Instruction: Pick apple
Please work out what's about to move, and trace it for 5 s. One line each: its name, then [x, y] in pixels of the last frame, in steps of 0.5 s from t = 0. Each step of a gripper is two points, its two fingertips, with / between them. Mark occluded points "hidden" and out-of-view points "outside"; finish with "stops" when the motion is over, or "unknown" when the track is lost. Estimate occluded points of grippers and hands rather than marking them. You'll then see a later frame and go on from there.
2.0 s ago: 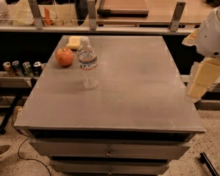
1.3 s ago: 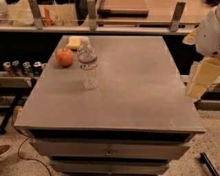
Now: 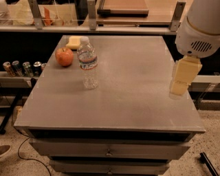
robot gripper with yellow fingers: [175, 97]/[177, 41] [169, 94]/[169, 40] [166, 91]/[162, 40] [174, 87]/[161, 39] [180, 81]/[164, 36] [183, 75]/[167, 33] [183, 69]/[167, 30] [175, 62]/[161, 25] [167, 59]/[154, 23] [161, 58]/[148, 23] [156, 59]/[142, 25]

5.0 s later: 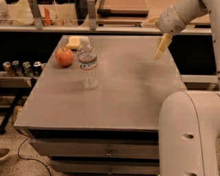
robot gripper with yellow fingers: [156, 59]/[142, 25] [151, 59]/[136, 26] [147, 60]/[132, 28] [142, 62]/[128, 30] [138, 64]/[123, 33] [135, 64]/[120, 34] [129, 62]/[114, 33] [126, 58]/[111, 30] [122, 56]/[108, 25] [119, 57]/[105, 27] [118, 60]/[104, 32]

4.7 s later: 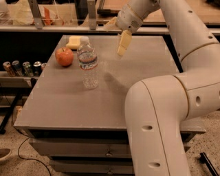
robot gripper with yellow fingers: [119, 57]/[104, 28] [117, 62]/[104, 34] [116, 66]/[103, 41] [116, 68]/[105, 43] [115, 68]/[104, 43] [113, 67]/[102, 42] [110, 65]/[100, 41] [108, 64]/[97, 40] [107, 64]/[96, 39] [104, 63]/[94, 38] [102, 64]/[92, 39]

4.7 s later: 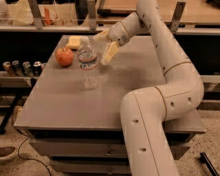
robot gripper with yellow fingers: [104, 63]/[94, 38] [101, 64]/[91, 39] [98, 65]/[89, 40] [95, 64]/[87, 40] [93, 61]/[89, 37] [91, 59]/[91, 34] [91, 60]/[89, 35] [92, 63]/[87, 38] [93, 65]/[86, 41] [92, 65]/[84, 41] [90, 63]/[82, 39]

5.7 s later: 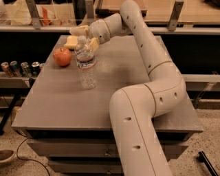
robot gripper with yellow fingers: [84, 56]/[70, 32] [79, 52]/[67, 25] [75, 49]/[63, 18] [72, 49]/[62, 19] [69, 50]/[62, 21] [67, 51]/[61, 22] [65, 51]/[61, 23] [65, 51]/[61, 23] [64, 53]/[60, 26] [65, 58]/[61, 34] [66, 61]/[63, 40]

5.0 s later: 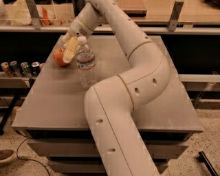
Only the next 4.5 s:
robot gripper with yellow fingers: [66, 61]/[63, 40] [66, 62]/[63, 41] [66, 63]/[63, 42] [65, 63]/[63, 43] [62, 62]/[61, 45] [59, 61]/[60, 48] [58, 61]/[59, 48] [57, 62]/[58, 48] [56, 62]/[57, 48] [57, 64]/[57, 48]

